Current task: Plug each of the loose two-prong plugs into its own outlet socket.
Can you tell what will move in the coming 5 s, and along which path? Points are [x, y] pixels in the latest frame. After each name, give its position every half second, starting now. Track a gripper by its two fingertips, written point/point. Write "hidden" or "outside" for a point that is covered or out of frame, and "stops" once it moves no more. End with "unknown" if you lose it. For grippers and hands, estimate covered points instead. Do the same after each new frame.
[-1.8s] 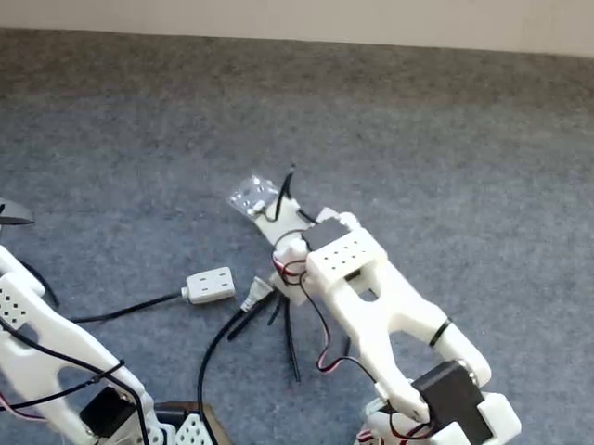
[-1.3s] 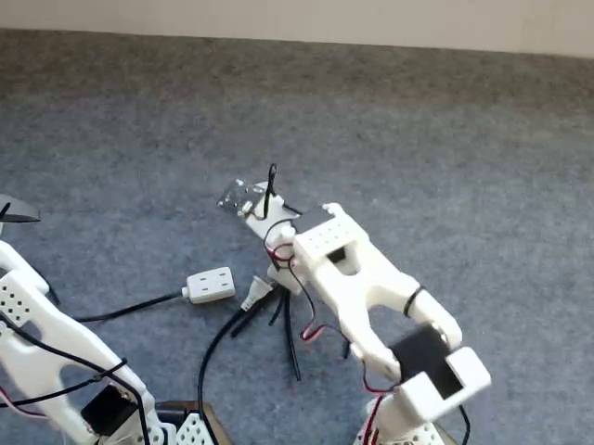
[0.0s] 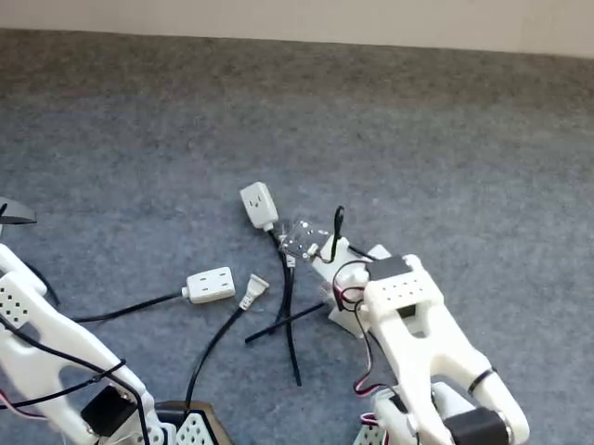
left gripper: [36, 221]/[0, 227] [104, 207]/[45, 199] [174, 256]/[117, 243] [208, 274]/[151, 266] [209, 273]/[152, 267] [205, 270]/[148, 265] [204, 268]/[148, 263] [203, 264]/[146, 261] stops
right gripper: [349, 313]/[362, 300] [301, 318]/[312, 304] [321, 330]/[332, 316] [346, 342]/[358, 329] [355, 331]/[368, 318] [360, 315]/[373, 302] [360, 310]/[373, 298] [359, 305]/[373, 294] [358, 300]/[373, 289] [354, 314]/[369, 303] [354, 316]/[369, 305]

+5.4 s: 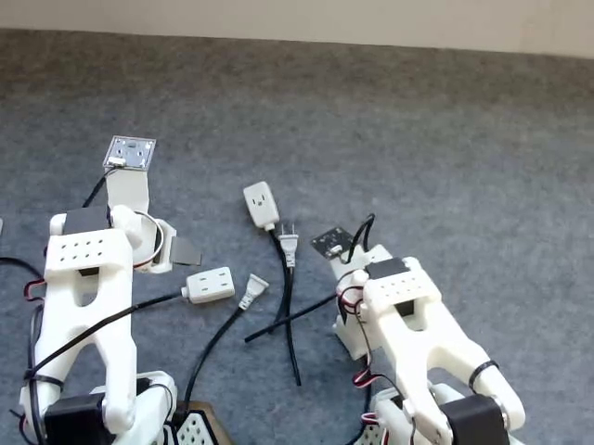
white two-prong plug with curved black cord: hidden hidden hidden hidden hidden hidden hidden [250, 238] [235, 234] stops
left gripper: [201, 261]/[145, 258] [195, 247]/[136, 237] [202, 252]/[143, 240] [218, 271]/[160, 259] [234, 289]/[178, 278] [241, 278]/[181, 272] [254, 286]/[195, 273] [256, 305]/[197, 284] [206, 250]/[143, 246] [176, 217]/[113, 217] [119, 200]/[58, 206]
right gripper: [356, 318]/[371, 307] [333, 304]/[346, 292] [308, 302]/[321, 289] [283, 308]/[295, 294] [258, 313]/[269, 299] [255, 297]/[267, 284] [254, 285]/[269, 268] [265, 261]/[294, 234] [303, 271]/[340, 247] [286, 282]/[324, 261] [263, 292]/[300, 277]

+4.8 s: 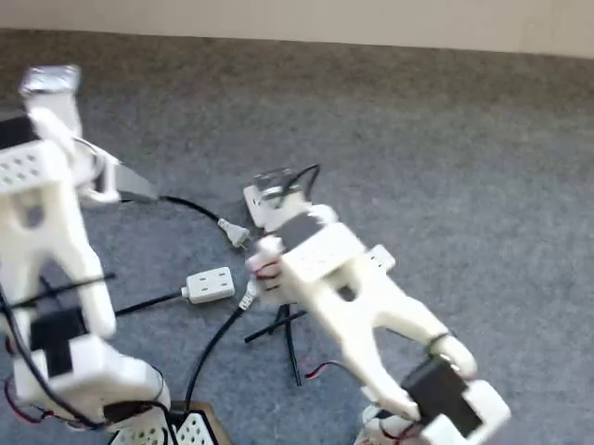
white multi-outlet socket with black cord: [210, 286] [210, 286] [202, 278] [200, 275] [200, 275] [200, 275] [200, 275] [200, 275] [200, 275] [219, 303] [242, 337]
white two-prong plug with black cord: [254, 291] hidden hidden [269, 296] hidden hidden hidden hidden hidden hidden hidden
white outlet socket with black cord: [372, 266] [372, 266] [372, 266] [372, 266] hidden hidden hidden [405, 263] stops
left gripper: [158, 197]/[95, 199] [61, 204]/[3, 215] [48, 207]/[1, 218] [35, 210]/[0, 221] [66, 230]/[38, 228] [122, 260]/[101, 236] [178, 291]/[164, 245] [199, 291]/[184, 247] [204, 297]/[192, 257] [224, 325]/[215, 286] [249, 358]/[243, 319]
right gripper: [277, 289]/[314, 269] [243, 297]/[278, 289] [245, 292]/[270, 293] [257, 288]/[275, 291] [289, 284]/[306, 284] [332, 280]/[348, 277] [376, 277]/[391, 269] [363, 300]/[377, 289] [358, 307]/[371, 295] stops

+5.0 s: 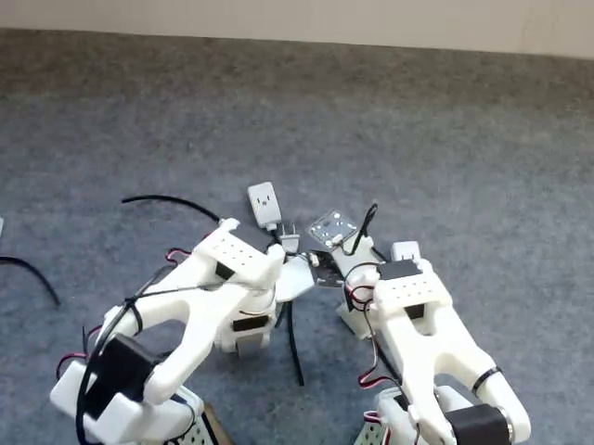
left gripper: [249, 358]/[243, 319] [223, 336]/[211, 301] [171, 248]/[123, 240] [164, 252]/[114, 253] [154, 253]/[104, 257] [154, 251]/[104, 256] [155, 251]/[104, 256] [155, 251]/[105, 255] [168, 240]/[116, 230] [189, 235]/[133, 214] [208, 254]/[152, 239]
right gripper: [360, 309]/[373, 297] [363, 308]/[376, 296] [354, 308]/[368, 296] [338, 305]/[353, 294] [337, 311]/[352, 300] [340, 314]/[355, 303] [345, 314]/[360, 305] [352, 313]/[367, 303] [312, 296]/[324, 284] [260, 279]/[271, 266] [245, 293]/[256, 279]

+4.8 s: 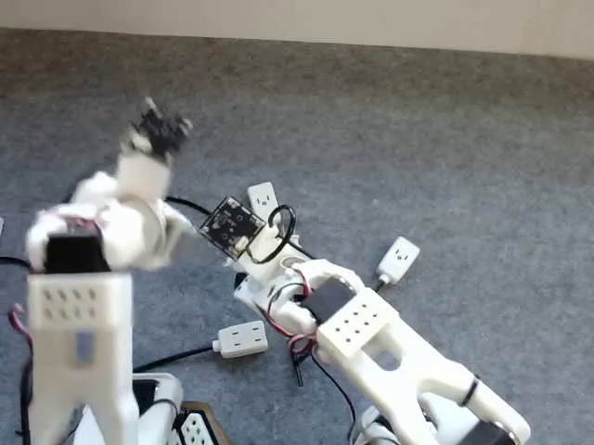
left gripper: [200, 243]/[144, 227] [221, 271]/[165, 258] [226, 280]/[172, 267] [232, 289]/[178, 276] [240, 292]/[185, 278] [247, 294]/[192, 280] [185, 267]/[128, 253] [106, 231]/[46, 220] [88, 221]/[27, 212] [79, 224]/[19, 217] [77, 227]/[17, 219]
right gripper: [247, 281]/[258, 268] [243, 311]/[253, 297] [239, 305]/[250, 292] [236, 300]/[246, 286] [243, 302]/[253, 288] [249, 303]/[259, 289] [251, 321]/[257, 306] [252, 342]/[252, 326] [247, 342]/[243, 326] [249, 344]/[244, 327] [253, 347]/[247, 330]

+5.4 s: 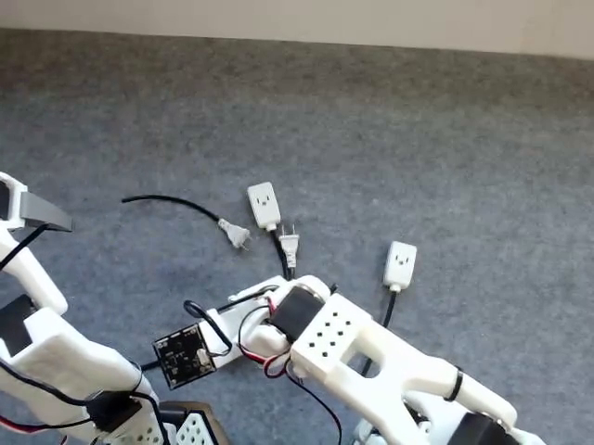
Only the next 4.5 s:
white multi-outlet socket with black cord: hidden [238, 337] [239, 337] [212, 339] [212, 343] [212, 343] [212, 343] [213, 331] hidden hidden
left gripper: [72, 228]/[13, 221] [72, 228]/[13, 221] [72, 228]/[13, 221] [84, 228]/[23, 218] [145, 299]/[111, 255] [174, 346]/[152, 296] [200, 372]/[186, 322] [212, 358]/[200, 315] [204, 326]/[191, 289] [128, 295]/[106, 265]
right gripper: [253, 347]/[247, 330] [251, 341]/[246, 324] [252, 341]/[249, 321] [245, 308]/[251, 271] [382, 232]/[421, 221] [378, 270]/[416, 260] [375, 294]/[412, 285] stops

